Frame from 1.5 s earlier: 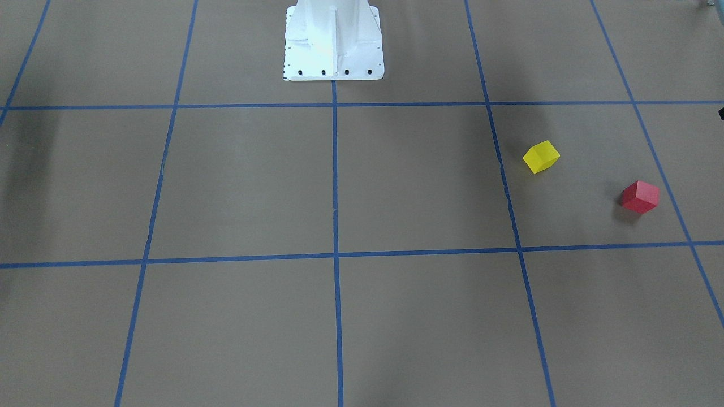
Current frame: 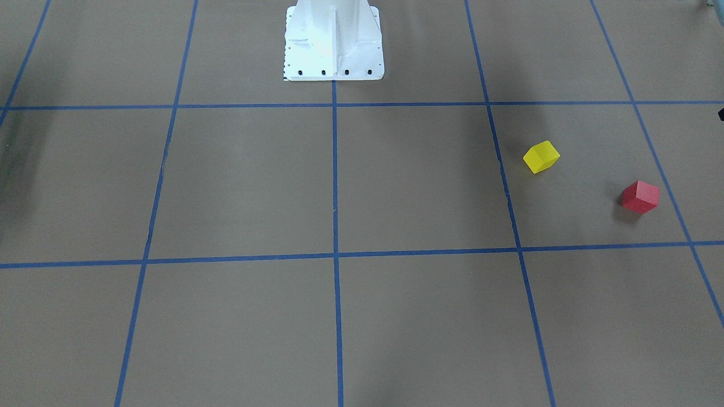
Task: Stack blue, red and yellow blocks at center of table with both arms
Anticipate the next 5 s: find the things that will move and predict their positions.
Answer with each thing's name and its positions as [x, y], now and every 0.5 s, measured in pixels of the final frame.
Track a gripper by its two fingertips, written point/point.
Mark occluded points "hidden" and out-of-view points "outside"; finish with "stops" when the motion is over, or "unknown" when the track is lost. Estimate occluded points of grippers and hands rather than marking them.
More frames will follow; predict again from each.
robot's right gripper: outside outside outside outside outside outside outside outside outside [42, 201]/[15, 203] [228, 201]/[203, 202]

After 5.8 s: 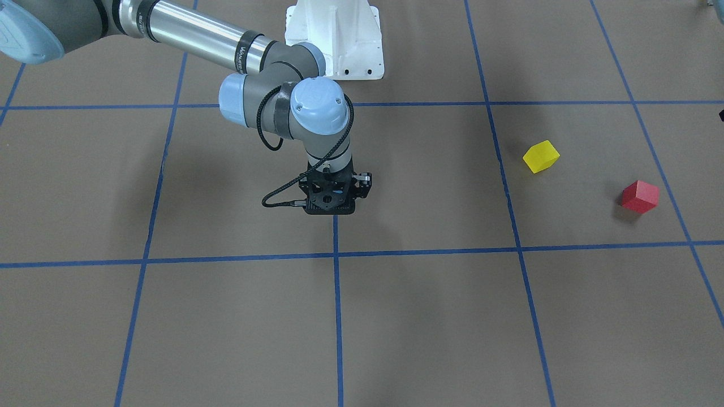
robot's left gripper: outside outside outside outside outside outside outside/[698, 145] [695, 176]/[654, 165] [683, 188]/[643, 176] [672, 197]/[633, 184] [662, 204]/[624, 191]
robot's right gripper: [352, 203]/[328, 203] [350, 208]/[327, 208] [348, 209]/[325, 209] [348, 208]/[325, 208] [352, 207]/[321, 206] [357, 202]/[318, 203] [309, 194]/[268, 194] [261, 195]/[220, 194] stops

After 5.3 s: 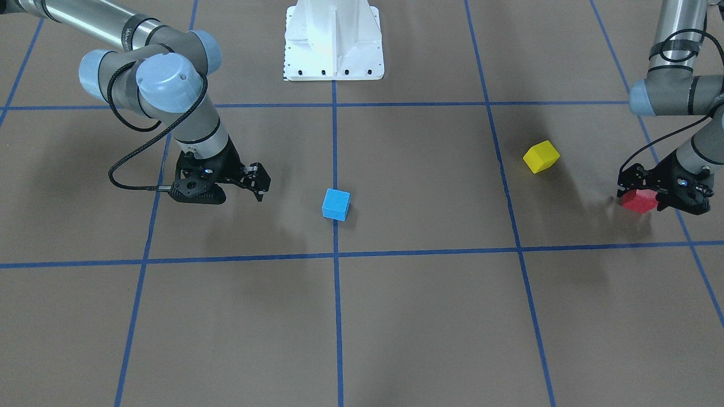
red block: [639, 197] [639, 197] [638, 198] [620, 191] [582, 185] [486, 186] [403, 188] [349, 190] [333, 193] stops
robot's left gripper: [659, 208]/[621, 196] [655, 209]/[618, 196] [647, 208]/[617, 197] [629, 203]/[608, 194] [596, 193]/[576, 185] [514, 201]/[493, 196] [395, 191]/[371, 189] [347, 196]/[323, 189] [339, 206]/[315, 199] [345, 208]/[321, 203] [344, 204]/[321, 199]
robot's right gripper: [260, 198]/[219, 196] [262, 197]/[222, 195] [264, 197]/[223, 195] [264, 197]/[224, 195] [259, 198]/[218, 196] [198, 207]/[156, 202] [131, 210]/[86, 208] [96, 210]/[50, 209] stops

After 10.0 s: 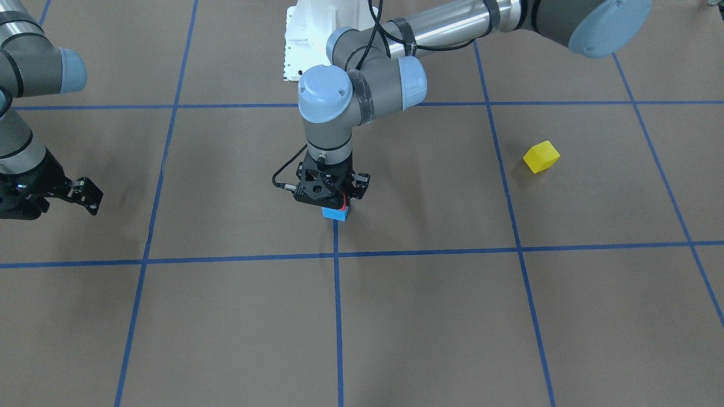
yellow block: [541, 157] [541, 157] [541, 157] [541, 157] [541, 157] [541, 157] [541, 157] [541, 157] [536, 157] [529, 156] [521, 156]
robot's left gripper: [347, 205]/[324, 201] [347, 206]/[324, 201] [350, 206]/[322, 200] [353, 201]/[313, 193] [423, 172]/[380, 163] [533, 150]/[494, 151] [558, 144]/[525, 155] [558, 152]/[527, 163] [560, 157]/[530, 169] [545, 155]/[522, 164] [523, 152]/[506, 158]

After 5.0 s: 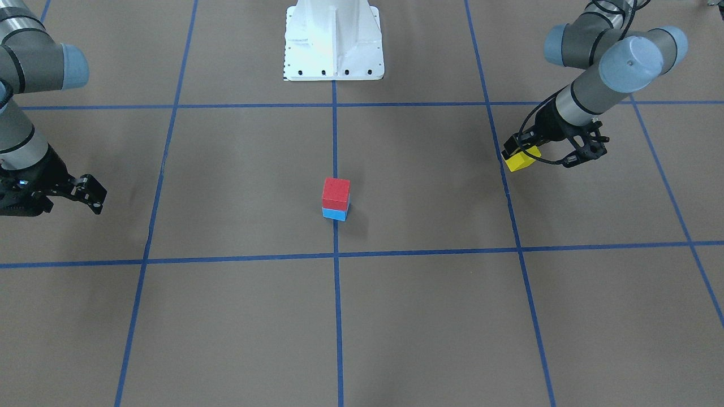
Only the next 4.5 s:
yellow block: [521, 156] [438, 162] [372, 173] [337, 191] [330, 194] [332, 192] [335, 190] [336, 187] stops
robot's left gripper: [523, 152]/[506, 158] [447, 157]/[425, 159] [370, 173]/[344, 175] [340, 195]/[314, 195] [344, 196]/[319, 196] [347, 193]/[321, 194] [347, 189]/[322, 190] [349, 186]/[325, 186] stops
robot's right gripper: [99, 211]/[53, 210] [99, 211]/[53, 209] [86, 209]/[39, 207] [59, 203]/[13, 202] stops

